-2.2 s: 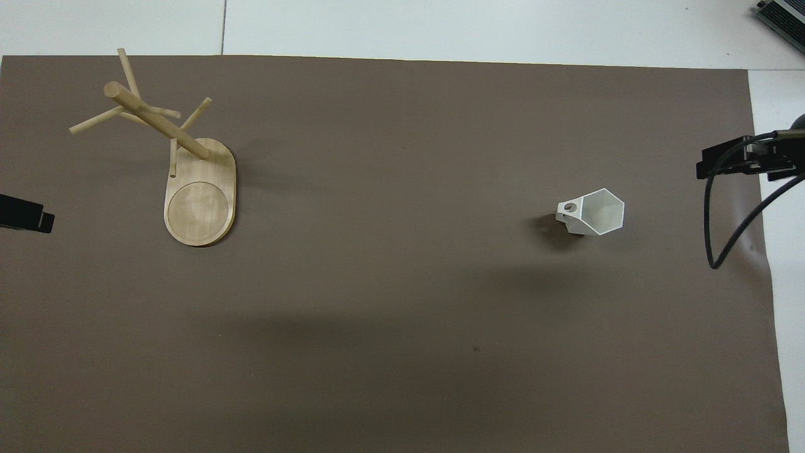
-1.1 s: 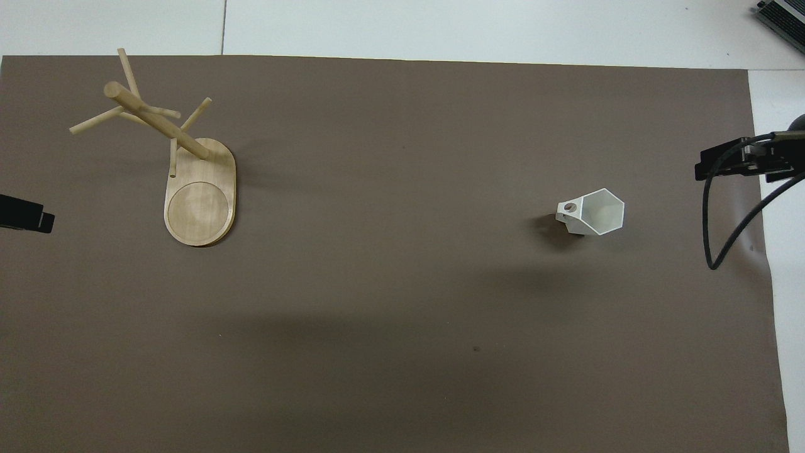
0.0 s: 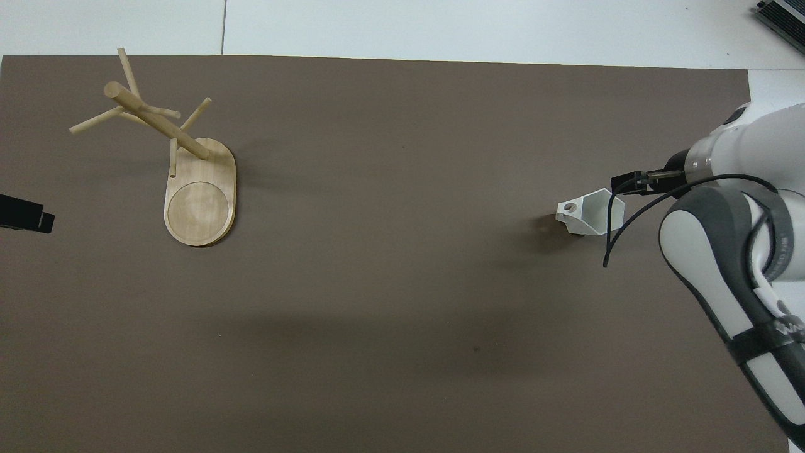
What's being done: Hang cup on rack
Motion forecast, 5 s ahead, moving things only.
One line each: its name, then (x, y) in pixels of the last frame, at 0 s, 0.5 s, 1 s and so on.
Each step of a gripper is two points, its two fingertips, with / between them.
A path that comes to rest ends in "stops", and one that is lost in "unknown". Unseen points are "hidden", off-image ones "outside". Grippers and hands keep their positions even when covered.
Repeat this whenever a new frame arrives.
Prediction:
white hexagonal cup: (592, 213) (592, 213) (592, 213) (581, 208) (557, 176) (481, 125) (344, 121) (275, 139) (279, 156) (279, 169) (279, 173)
robot's left gripper: (42, 222)/outside (42, 222)/outside (42, 222)/outside (42, 222)/outside (42, 222)/outside (44, 222)/outside (134, 216)/(60, 220) (206, 183)/(145, 218) (195, 147)/(161, 212) (173, 124)/(163, 199) (177, 135)/(175, 207)
robot's right gripper: (663, 187)/(613, 189) (634, 201)/(589, 203) (623, 203)/(595, 203) (604, 205)/(599, 205) (594, 184)/(590, 183) (510, 135)/(507, 133) (366, 135)/(362, 132) (312, 163)/(307, 160) (315, 173)/(310, 171) (316, 185)/(311, 183) (318, 185)/(312, 184)

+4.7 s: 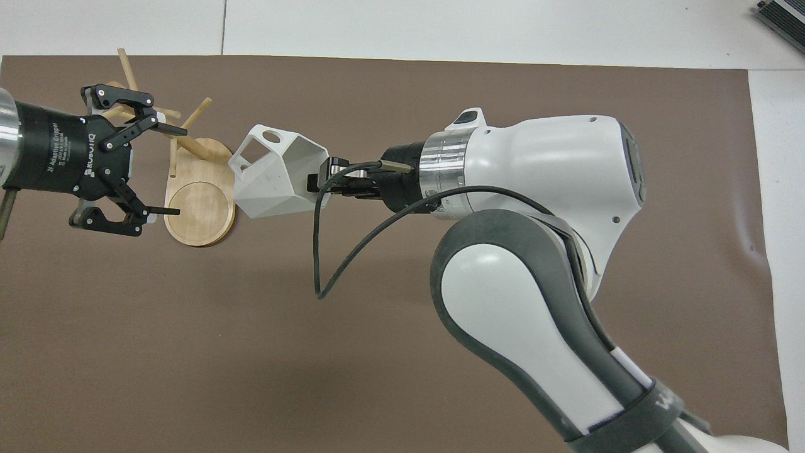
robot's left gripper: (179, 133)/(173, 206) (178, 137)/(179, 207) (212, 163)/(211, 224) (233, 178)/(231, 238) (250, 186)/(247, 246) (253, 184)/(250, 244) (249, 164)/(251, 224) (258, 175)/(259, 220) (254, 172)/(255, 218) (249, 171)/(250, 217) (246, 170)/(248, 217)
robot's right gripper: (317, 185)/(311, 184) (317, 183)/(311, 182) (316, 181)/(310, 180) (307, 188)/(301, 187) (307, 188)/(301, 187) (309, 186)/(303, 185) (307, 186)/(301, 185) (310, 183)/(304, 182) (307, 180)/(301, 179) (303, 180)/(297, 179) (328, 185)/(291, 180)

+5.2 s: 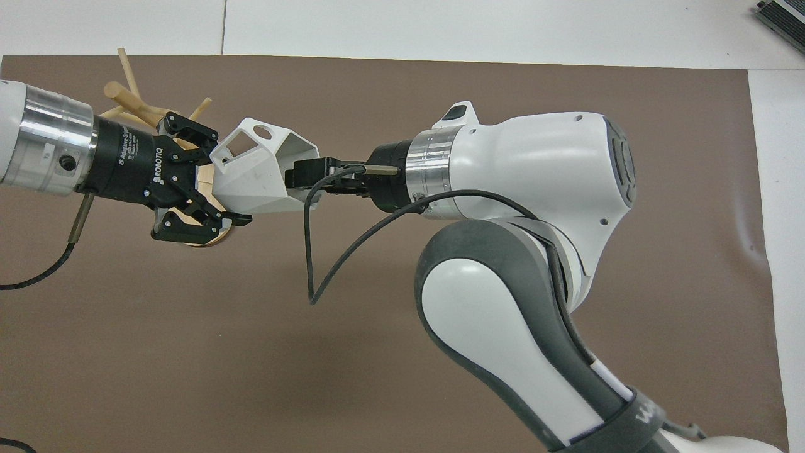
white hexagonal cup: (267, 169) (271, 167) (275, 168) (270, 165) (244, 146) (225, 124) (201, 115) (197, 123) (194, 121) (207, 126) (215, 124)
robot's left gripper: (246, 170)/(248, 218) (248, 171)/(249, 219) (251, 170)/(252, 218) (250, 170)/(251, 219) (220, 152)/(228, 196) (190, 126)/(212, 161) (183, 140)/(209, 167) (179, 148)/(208, 170) (186, 151)/(215, 171) (193, 151)/(224, 170) (199, 148)/(230, 165)
robot's right gripper: (338, 183)/(289, 176) (355, 170)/(304, 159) (408, 138)/(362, 120) (437, 136)/(393, 117) (601, 173)/(551, 167) (741, 157)/(675, 161) (765, 142)/(695, 147) (782, 150)/(711, 148) (783, 162)/(715, 155) (799, 176)/(730, 175) (800, 200)/(731, 199)

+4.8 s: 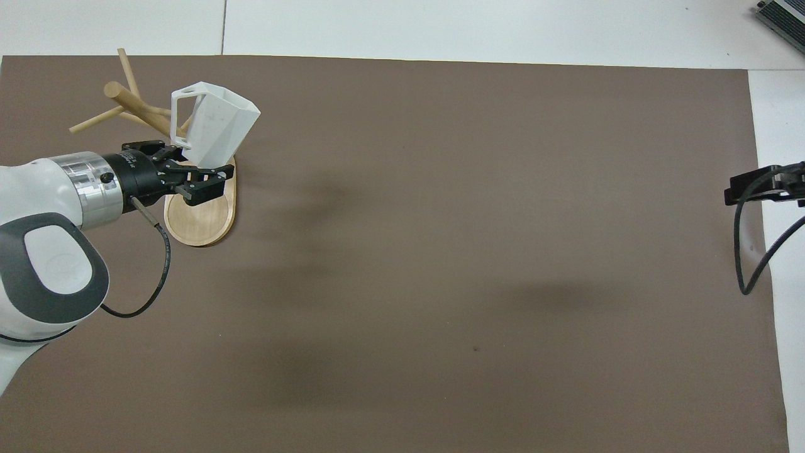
white hexagonal cup: (216, 125) (214, 124) (209, 123) (201, 125) (189, 125) (183, 124) stops
robot's left gripper: (199, 149)/(230, 168) (199, 147)/(230, 164) (194, 148)/(225, 163) (191, 152)/(222, 166) (169, 151)/(200, 164) (164, 156)/(205, 179) (152, 167)/(183, 213) (157, 185)/(144, 246) (149, 199)/(101, 238) (124, 216)/(57, 218) (98, 203)/(26, 193)

